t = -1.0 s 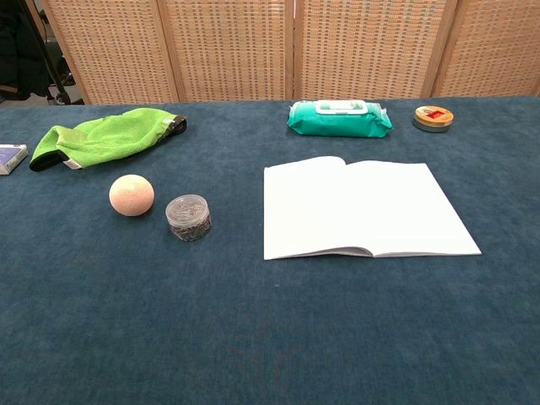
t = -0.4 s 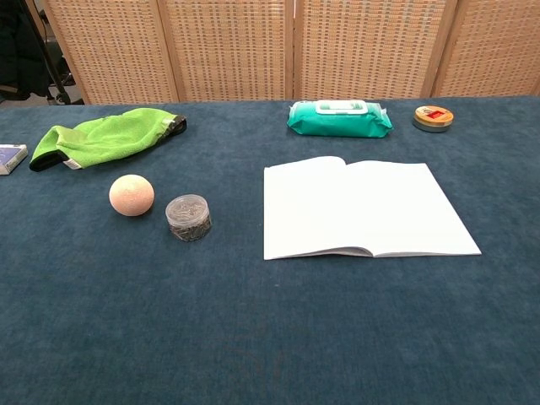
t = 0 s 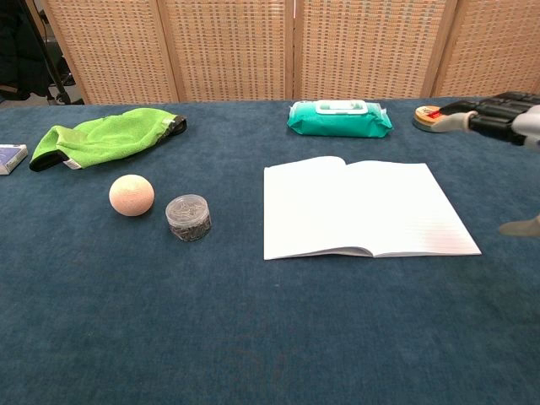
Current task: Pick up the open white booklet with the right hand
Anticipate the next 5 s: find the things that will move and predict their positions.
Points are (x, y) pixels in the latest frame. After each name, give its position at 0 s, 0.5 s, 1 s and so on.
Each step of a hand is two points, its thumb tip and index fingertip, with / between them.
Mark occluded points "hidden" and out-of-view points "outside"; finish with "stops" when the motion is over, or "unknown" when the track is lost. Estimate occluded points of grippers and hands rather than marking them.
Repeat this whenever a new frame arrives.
white booklet with yellow cover: (362, 208) (362, 208) (362, 208) (362, 208) (362, 208) (362, 208) (362, 208) (362, 200) (363, 188) (386, 171) (431, 161)
five-fingered robot hand: (501, 229)/(433, 127) (421, 245)/(358, 156) (375, 261)/(313, 178) (356, 266)/(300, 188) (341, 265)/(289, 186) (331, 264)/(280, 185) (326, 262)/(274, 182) (317, 236)/(277, 175) (316, 213)/(284, 175) (355, 180)/(334, 144) (440, 193)/(444, 154)

